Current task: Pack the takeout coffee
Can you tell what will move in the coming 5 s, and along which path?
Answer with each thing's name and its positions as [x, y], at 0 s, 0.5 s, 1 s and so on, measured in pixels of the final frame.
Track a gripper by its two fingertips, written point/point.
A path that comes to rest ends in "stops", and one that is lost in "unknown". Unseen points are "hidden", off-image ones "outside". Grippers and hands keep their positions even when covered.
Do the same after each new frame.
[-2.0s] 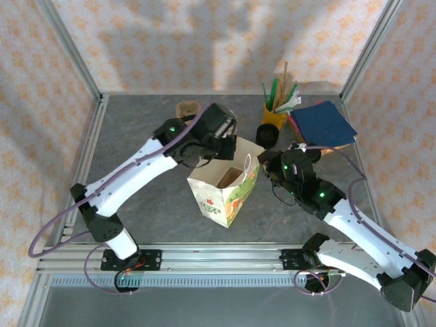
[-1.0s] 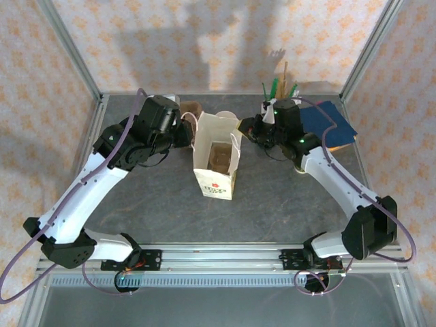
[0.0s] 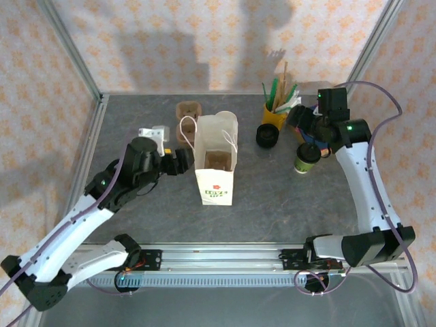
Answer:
robot's left gripper: [170, 151]/[191, 151] [177, 157]/[196, 160] [179, 156]/[197, 161] stops
robot's right gripper: [292, 118]/[312, 127] [299, 141]/[320, 148] [299, 148]/[320, 155] [299, 150]/[319, 157] [301, 151]/[320, 157] [301, 150]/[319, 156] [301, 148]/[319, 154] [301, 149]/[318, 155] [301, 150]/[317, 156] stops

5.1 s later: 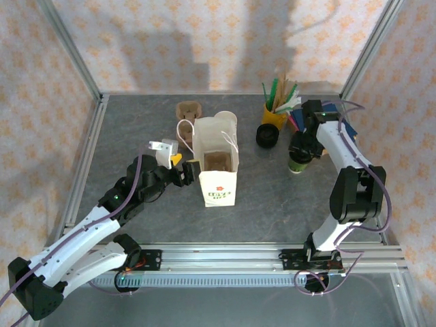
green coffee cup with black lid: [300, 159] [278, 168] [274, 173] [271, 178] [271, 180] [272, 181] [262, 148] [252, 123] [225, 125] [224, 139] [223, 153]
robot's left gripper: [181, 155]/[199, 160] [180, 155]/[198, 159] [179, 154]/[197, 159] [178, 154]/[197, 159] [177, 154]/[196, 158] [176, 153]/[195, 157] [174, 154]/[193, 158] [167, 157]/[182, 159] [175, 174]/[190, 176] [186, 174]/[201, 176] [194, 172]/[209, 175]
robot's right gripper: [295, 151]/[310, 156] [273, 160]/[288, 162] [266, 167]/[281, 168] [264, 172]/[282, 173] [265, 173]/[281, 174] [266, 173]/[281, 174] [257, 142]/[273, 144] [252, 119]/[269, 121] [227, 123]/[244, 123] [216, 144]/[234, 142] [216, 152]/[233, 150]

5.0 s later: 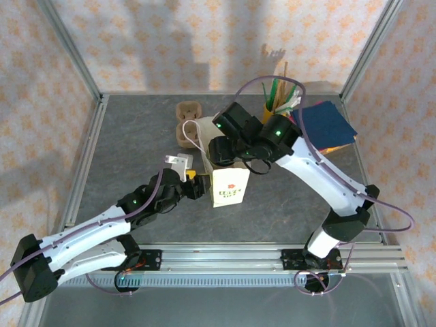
white paper bag: [223, 163] [224, 164] [224, 164] [226, 164] [229, 165] [236, 167] [241, 167] stops
green coffee cup with black lid: [223, 153] [224, 155] [223, 158] [224, 158] [228, 157] [233, 162] [237, 166] [238, 166] stops
robot's left gripper: [195, 172]/[209, 175] [195, 172]/[209, 176] [177, 155]/[194, 160] [157, 135]/[169, 129] [190, 126]/[200, 122] [204, 129]/[214, 126] [203, 129]/[214, 125] [194, 134]/[207, 131] [189, 139]/[203, 137] [189, 143]/[202, 142] [188, 142]/[201, 141]
robot's right gripper: [216, 152]/[233, 150] [218, 152]/[234, 150] [215, 156]/[232, 153] [217, 155]/[232, 152] [219, 153]/[235, 150] [225, 158]/[241, 154] [231, 160]/[247, 157] [234, 165]/[250, 163] [232, 168]/[248, 166] stops

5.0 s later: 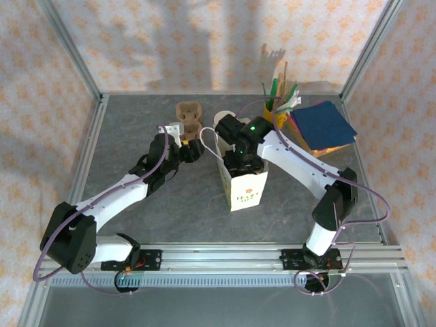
robot's right gripper: [232, 171]/[248, 168] [234, 173]/[250, 170] [236, 174]/[251, 171] [236, 174]/[251, 171] [235, 174]/[250, 171] [236, 174]/[251, 171] [236, 174]/[251, 170] [236, 174]/[251, 170] [237, 176]/[252, 172] stops

